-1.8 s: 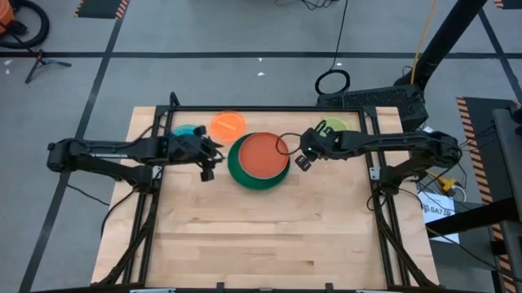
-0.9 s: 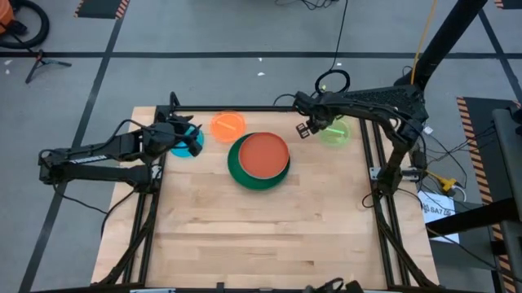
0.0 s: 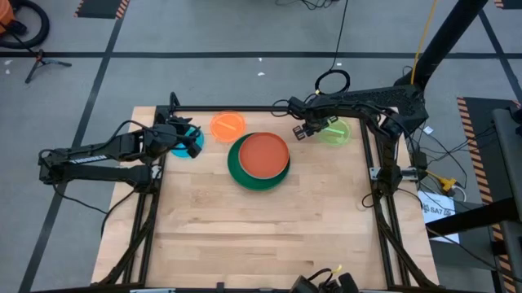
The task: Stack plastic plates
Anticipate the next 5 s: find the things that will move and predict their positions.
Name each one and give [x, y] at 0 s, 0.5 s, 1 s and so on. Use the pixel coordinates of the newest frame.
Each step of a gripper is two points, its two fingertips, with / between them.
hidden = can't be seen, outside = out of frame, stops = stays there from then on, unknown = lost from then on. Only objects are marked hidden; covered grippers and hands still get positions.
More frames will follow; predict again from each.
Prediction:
translucent light green plate: [334, 132] [334, 130] [333, 129] [301, 121] [264, 146] [263, 151] [262, 154] stops
robot's left gripper: [193, 119]/[200, 127] [193, 119]/[200, 127] [193, 119]/[200, 127] [193, 118]/[201, 126] [193, 118]/[201, 126] [194, 118]/[201, 126] [198, 123]/[204, 131] [204, 129]/[211, 136] [212, 118]/[219, 125] stops
robot's right gripper: [313, 131]/[318, 128] [314, 130]/[316, 129] [317, 131]/[317, 131] [297, 129]/[297, 129] [270, 161]/[270, 161] [268, 168]/[268, 165] [276, 168]/[276, 164] [278, 162]/[278, 160] [287, 144]/[288, 142] stops

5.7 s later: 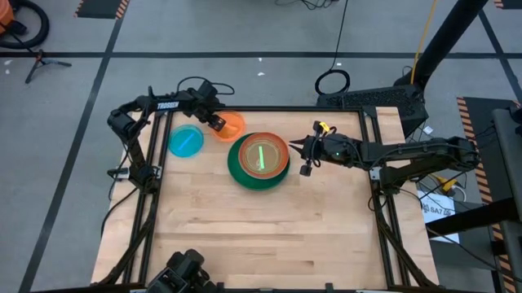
robot's left gripper: [211, 120]/[216, 124] [213, 121]/[214, 121] [211, 110]/[212, 110] [213, 107]/[214, 107] [219, 142]/[219, 143] [216, 140]/[216, 141] [218, 134]/[218, 144] [219, 137]/[219, 146] [220, 139]/[220, 144] [219, 141]/[219, 142] [220, 130]/[220, 130]

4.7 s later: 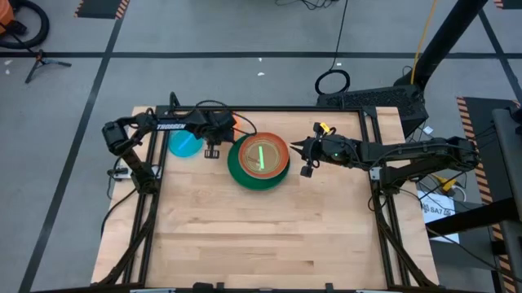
translucent orange plate: [225, 127] [241, 136] [256, 144] [264, 151] stops
robot's left gripper: [218, 139]/[218, 139] [224, 129]/[224, 129] [243, 155]/[243, 155] [258, 169]/[258, 170] [254, 164]/[253, 168] [222, 145]/[222, 149] [199, 145]/[201, 149] [198, 147]/[201, 150] [195, 145]/[198, 148] [196, 147]/[199, 150] [197, 145]/[203, 150]

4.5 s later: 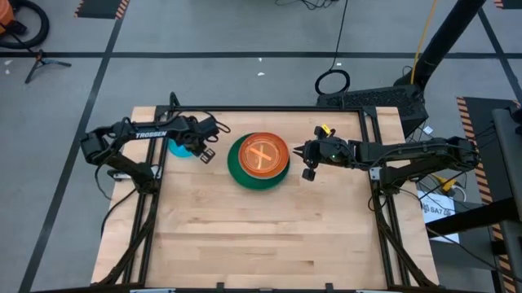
translucent blue plate: [186, 141] [186, 141] [185, 141] [186, 140] [187, 143] [220, 133] [245, 144] [262, 156] stops
robot's left gripper: [196, 147]/[199, 150] [197, 145]/[203, 150] [193, 149]/[198, 153] [195, 151]/[197, 153] [197, 154]/[197, 154] [220, 146]/[220, 146] [253, 167]/[253, 167] [255, 165]/[256, 168] [253, 172]/[253, 175] [234, 175]/[234, 179] [214, 167]/[214, 171]
robot's right gripper: [293, 150]/[294, 148] [293, 150]/[294, 148] [293, 150]/[294, 148] [293, 150]/[294, 148] [293, 150]/[294, 148] [293, 150]/[294, 148] [293, 150]/[294, 148] [293, 150]/[294, 148] [293, 151]/[294, 149] [298, 158]/[298, 156] [317, 161]/[317, 159]

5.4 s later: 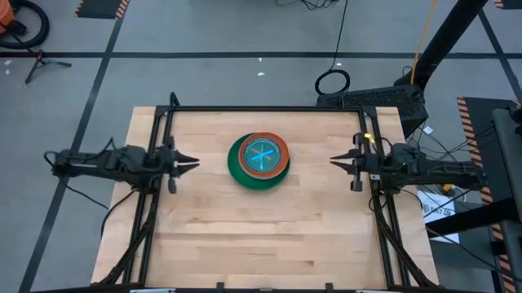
robot's left gripper: [200, 161]/[200, 165] [197, 162]/[197, 166] [204, 175]/[203, 178] stops
robot's right gripper: [331, 160]/[331, 158] [342, 160]/[342, 158] [332, 169]/[332, 167] [329, 157]/[330, 155] stops

